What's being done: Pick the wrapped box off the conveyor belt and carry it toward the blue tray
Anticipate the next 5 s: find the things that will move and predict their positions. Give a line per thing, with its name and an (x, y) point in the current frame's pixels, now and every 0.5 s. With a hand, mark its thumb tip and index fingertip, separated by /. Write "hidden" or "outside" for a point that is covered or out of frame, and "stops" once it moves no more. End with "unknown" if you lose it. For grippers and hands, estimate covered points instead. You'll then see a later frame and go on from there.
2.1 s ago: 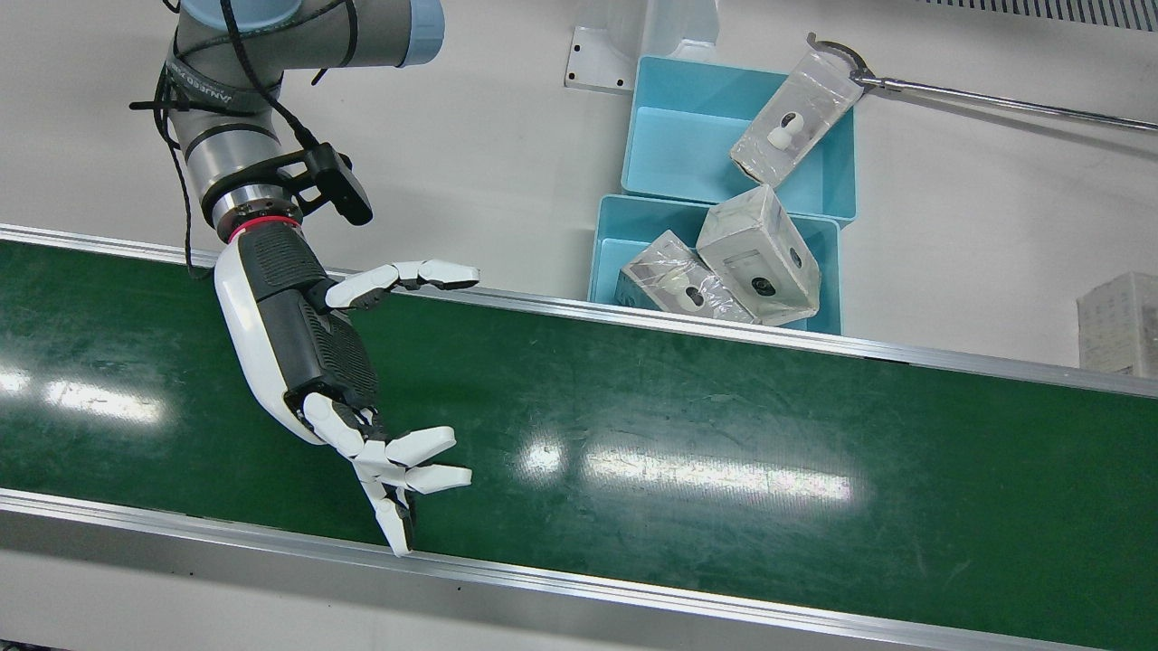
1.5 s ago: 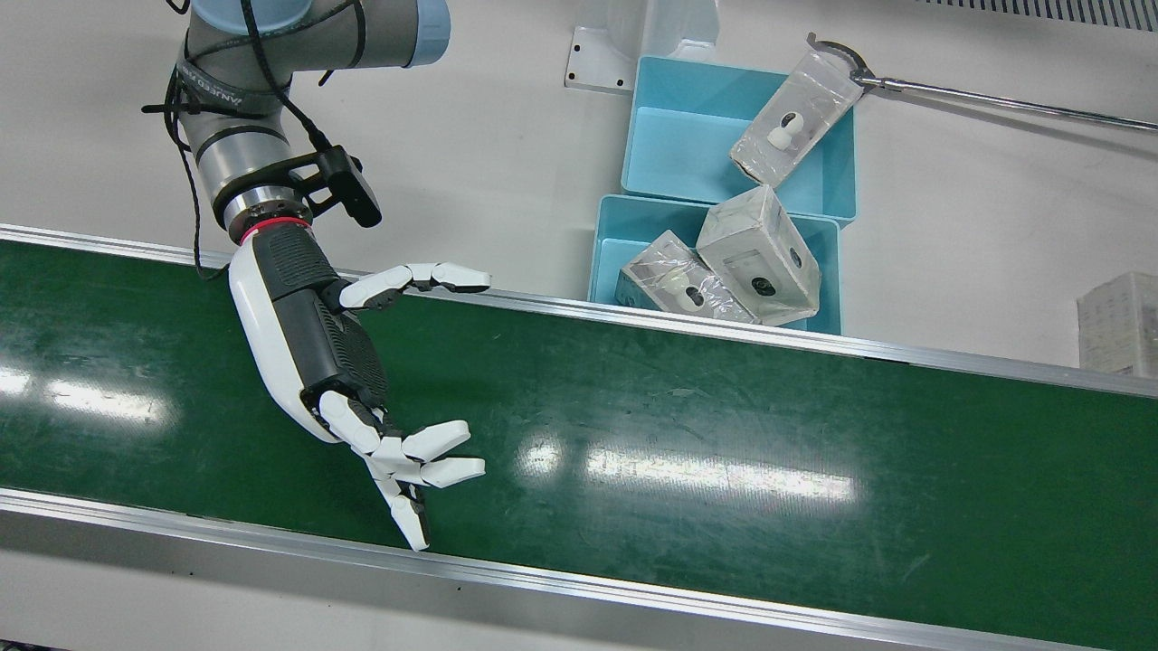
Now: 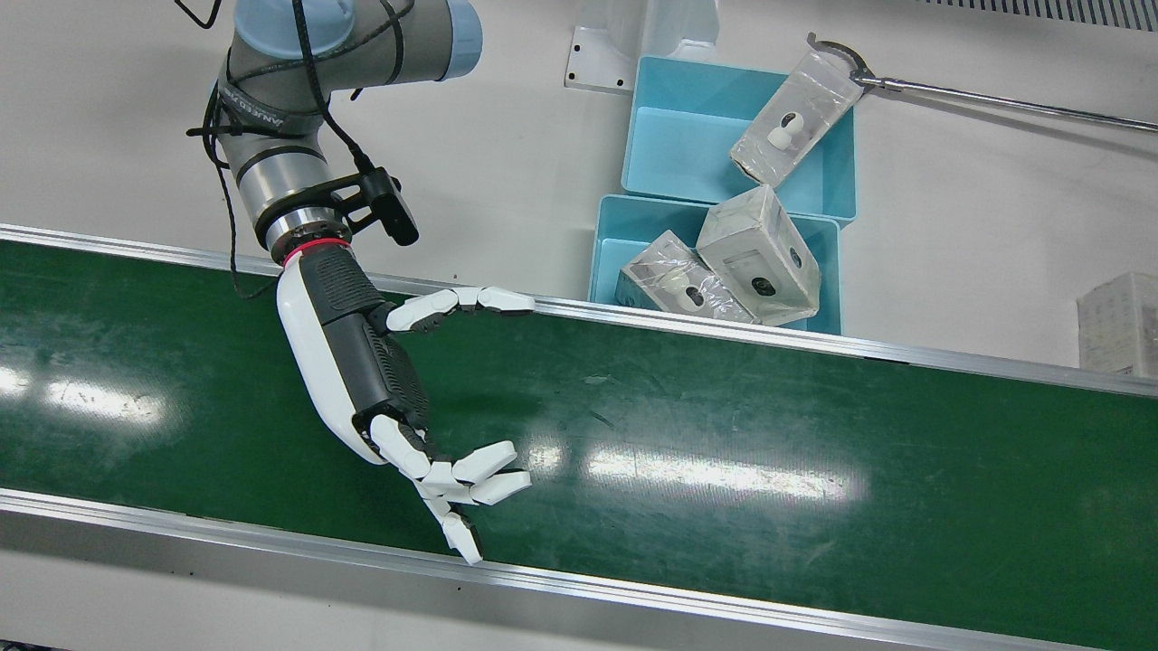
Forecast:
large plastic-wrapped box: hidden hidden hidden (1151, 495) (1143, 485) (1131, 478) (1120, 471) (1105, 465) (1080, 460) (1044, 453) (1008, 447)
translucent wrapped box: (1125, 325) (1125, 325) (1125, 325) (1138, 330) (1156, 336) hidden hidden hidden hidden hidden hidden
white five-fingered robot hand: (534, 304)/(514, 448) (539, 303)/(519, 443) (544, 302)/(524, 437) (544, 307)/(524, 435) (541, 318)/(523, 434) (540, 326)/(527, 427) (540, 333)/(531, 419) (542, 316)/(531, 420) (546, 281)/(526, 427) stops

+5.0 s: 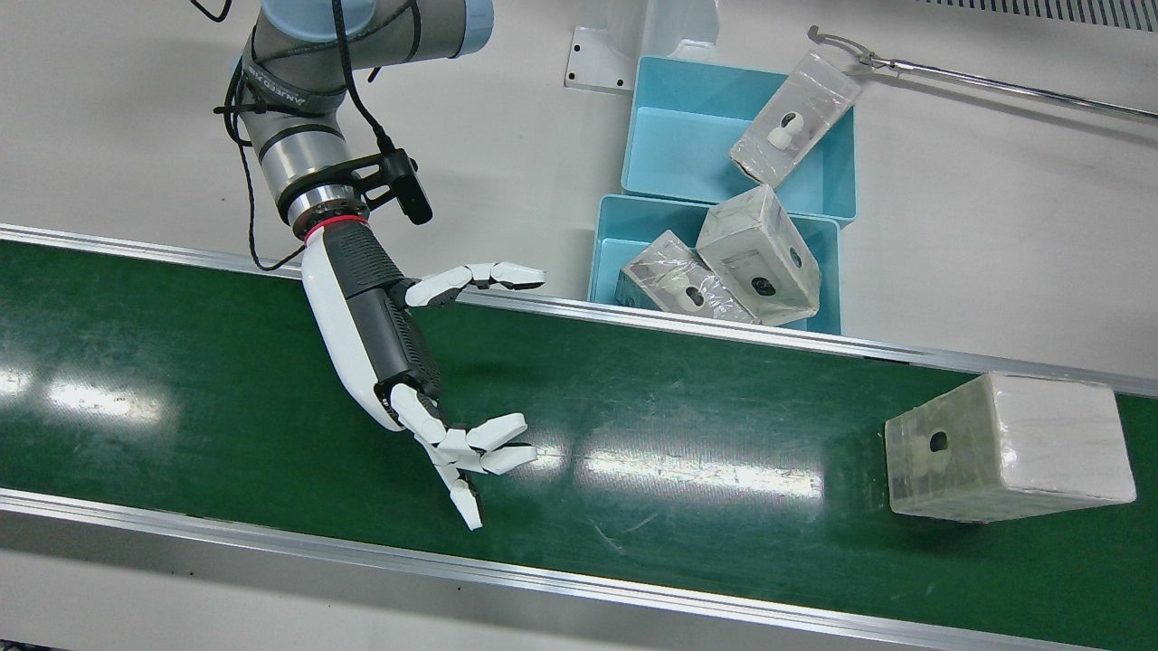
large plastic-wrapped box: (1008, 447) (972, 442) (935, 437) (897, 431) (857, 425) (815, 420) (771, 415) (733, 408) (692, 402) (655, 397) (621, 394)
white five-fingered robot hand: (543, 277)/(525, 421) (535, 291)/(516, 422) (528, 306)/(507, 423) (529, 309)/(509, 421) (532, 309)/(515, 417) (539, 301)/(522, 421) (548, 288)/(530, 430) (553, 294)/(533, 437) stops

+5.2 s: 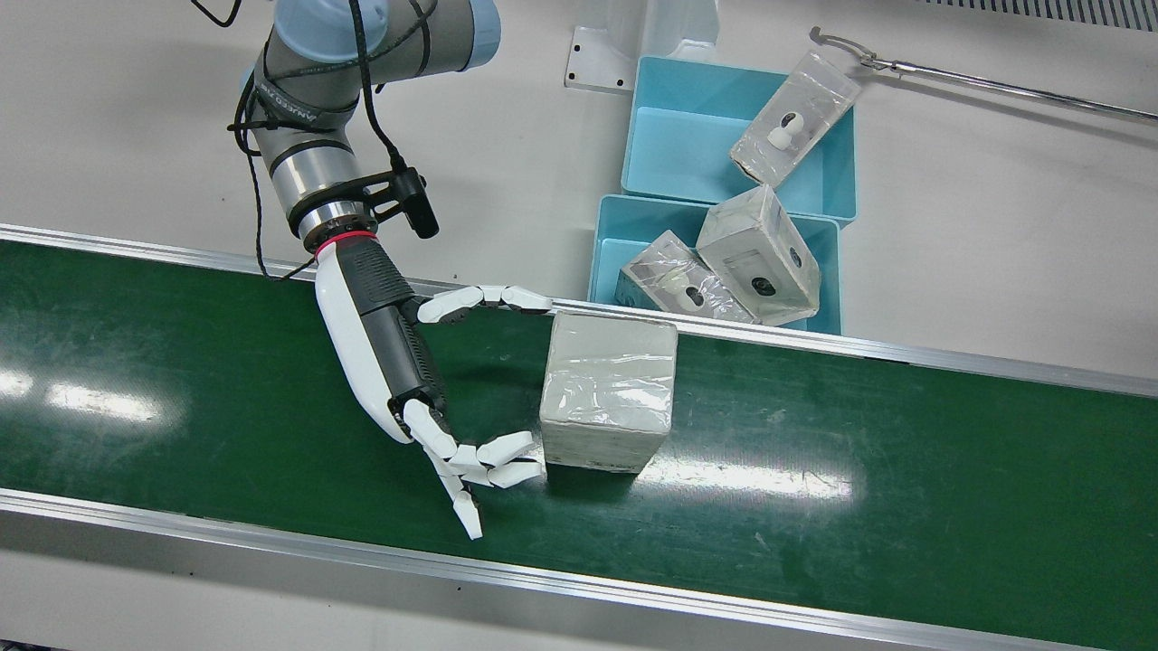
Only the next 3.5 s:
large plastic-wrapped box: (608, 392) (565, 386) (521, 380) (527, 357) (599, 242) (663, 156) (692, 148) (715, 141)
white five-fingered robot hand: (552, 304)/(530, 438) (553, 304)/(534, 434) (554, 304)/(537, 430) (527, 287)/(512, 387) (589, 170)/(576, 251) (657, 83)/(645, 162) (699, 77)/(687, 179) (733, 72)/(720, 192)

